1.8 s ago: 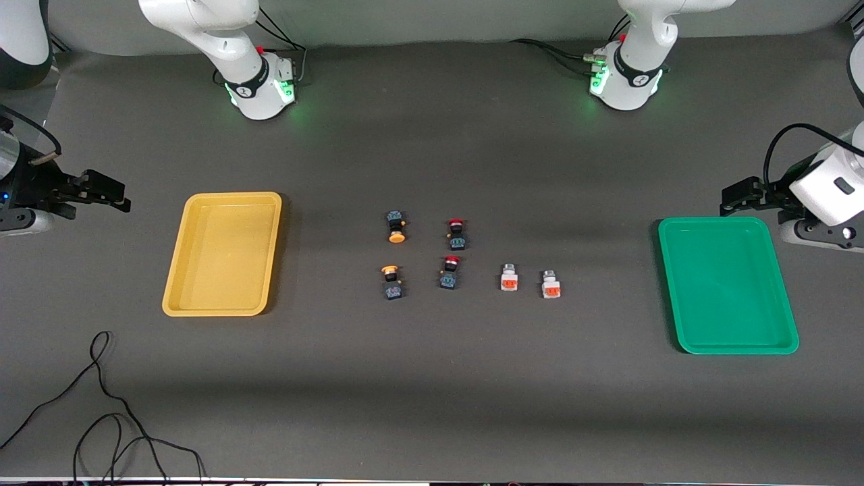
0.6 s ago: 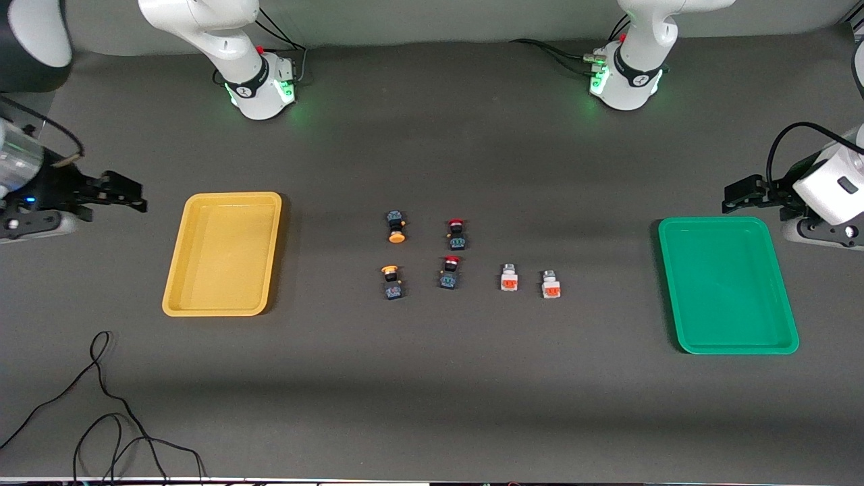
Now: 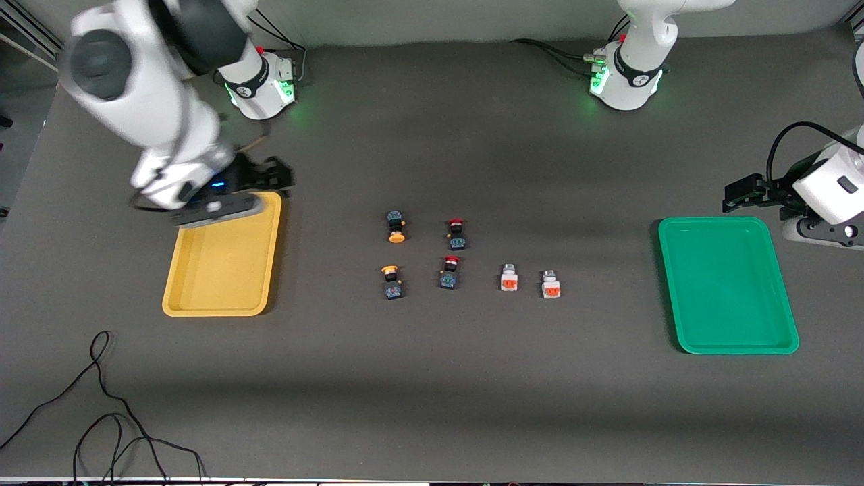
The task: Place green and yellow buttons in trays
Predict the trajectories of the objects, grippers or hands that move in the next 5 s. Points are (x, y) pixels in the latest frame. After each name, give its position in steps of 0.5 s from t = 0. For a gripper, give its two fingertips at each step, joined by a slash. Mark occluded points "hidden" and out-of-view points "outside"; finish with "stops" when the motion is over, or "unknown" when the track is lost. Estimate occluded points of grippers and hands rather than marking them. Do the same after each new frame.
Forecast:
black button with yellow cap: (396, 227) (396, 227) (396, 227) (396, 227) (396, 227) (396, 227) (396, 227) hidden (177, 238) (137, 245) (178, 255)
robot's left gripper: (726, 208)/(778, 215) (713, 208)/(766, 217) (652, 226)/(702, 231) (595, 256)/(639, 259) (571, 281)/(611, 282) (541, 293)/(577, 293) (536, 299)/(563, 299) (546, 298)/(554, 298) (561, 282)/(562, 282) (556, 290)/(582, 277) (562, 299)/(576, 267)
robot's right gripper: (241, 205)/(288, 194) (343, 180)/(387, 171) (354, 198)/(394, 190) (366, 225)/(401, 219) (379, 232)/(411, 228) (389, 235)/(401, 234) (370, 233)/(383, 232) (303, 220)/(318, 219) (149, 245)/(165, 244) (133, 253)/(147, 252) (176, 262)/(188, 261)

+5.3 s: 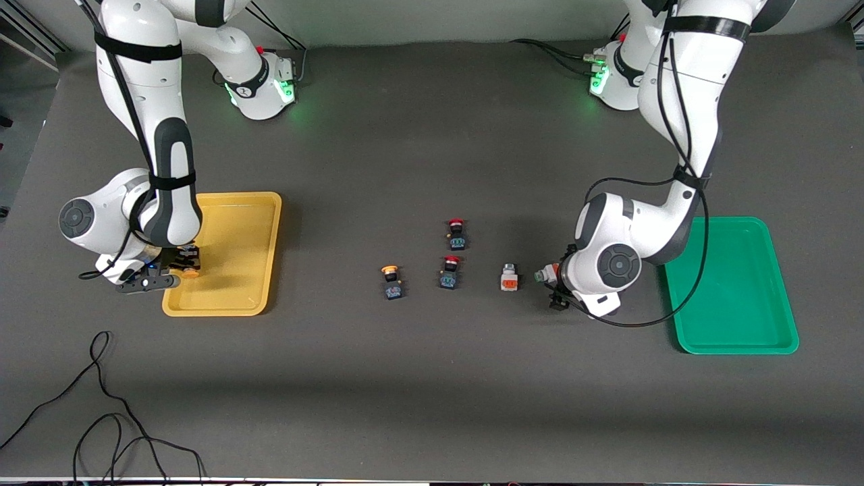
black button with yellow cap: (391, 282) (391, 282) (391, 282) (391, 282) (391, 282) hidden hidden hidden hidden (380, 259) (270, 259)
white and orange button switch: (549, 273) hidden hidden hidden hidden hidden (740, 278) (740, 278) hidden (740, 278) (740, 278)
robot's left gripper: (553, 296)/(564, 263) (541, 289)/(551, 258) (550, 284)/(557, 271) (571, 271)/(586, 265) (680, 270)/(700, 270) (748, 272)/(767, 273) (728, 277)/(748, 278) (726, 263)/(764, 264) (649, 262)/(687, 255) (519, 274)/(555, 265) (498, 281)/(532, 277)
robot's right gripper: (184, 267)/(196, 266) (172, 272)/(203, 267) (131, 277)/(168, 268) (144, 284)/(189, 273) (306, 264)/(350, 254) (355, 272)/(396, 262) (369, 290)/(405, 284) (381, 293)/(405, 289) (390, 296)/(405, 294) (364, 277)/(382, 274) (250, 275)/(269, 273)

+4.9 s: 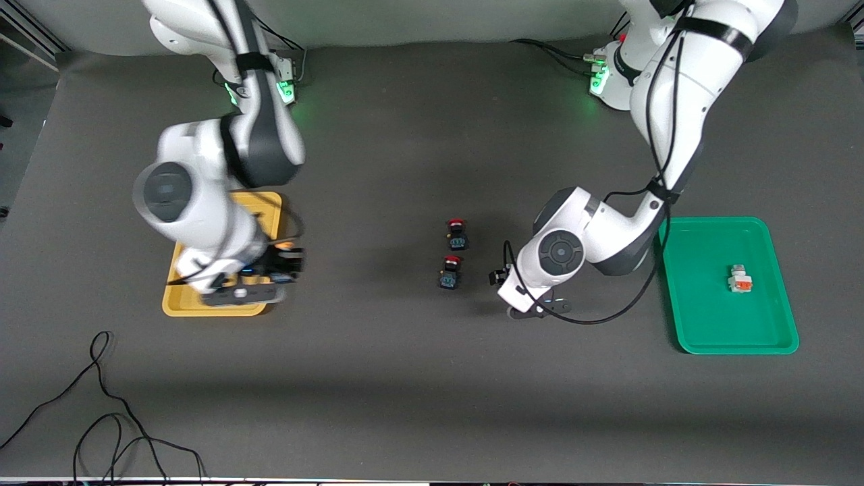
black button with yellow cap: (286, 259) (190, 255) (225, 253) (238, 261) stops
white and orange button switch: hidden hidden hidden (629, 262) (725, 266) (725, 284) (714, 285) (703, 286) stops
robot's left gripper: (501, 281)/(535, 276) (496, 281)/(524, 279) (512, 285)/(528, 283) (603, 270)/(623, 268) (712, 272)/(733, 271) (719, 289)/(737, 289) (691, 289)/(707, 289) (702, 283)/(742, 285) (767, 236)/(826, 235) (788, 191)/(853, 188) (769, 188)/(831, 188)
robot's right gripper: (271, 275)/(290, 274) (180, 269)/(197, 266) (221, 262)/(236, 260) (225, 265)/(243, 264) (206, 274)/(242, 270) (181, 268)/(222, 259) (164, 256)/(211, 245) (149, 244)/(198, 236) (119, 234)/(167, 226) (87, 216)/(136, 209) (83, 208)/(132, 203)

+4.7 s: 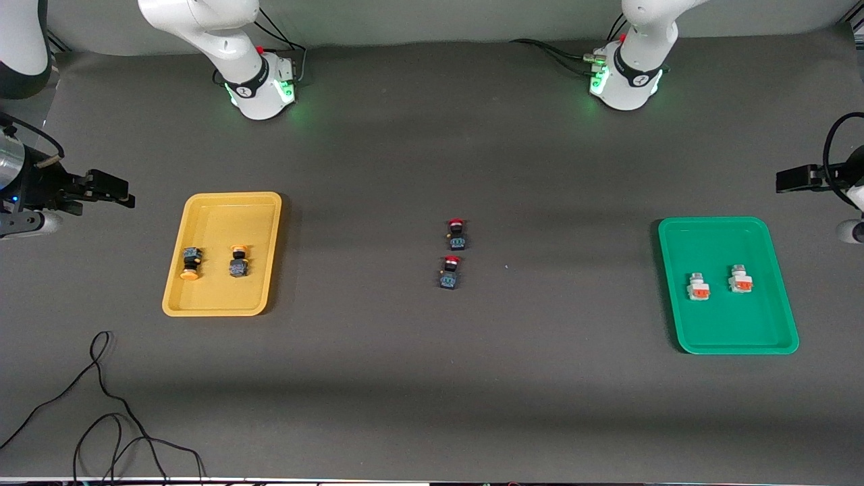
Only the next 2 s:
robot's left gripper: (780, 187)/(844, 186) (768, 189)/(829, 189) (755, 192)/(816, 191) (741, 188)/(803, 189) (721, 184)/(779, 186)

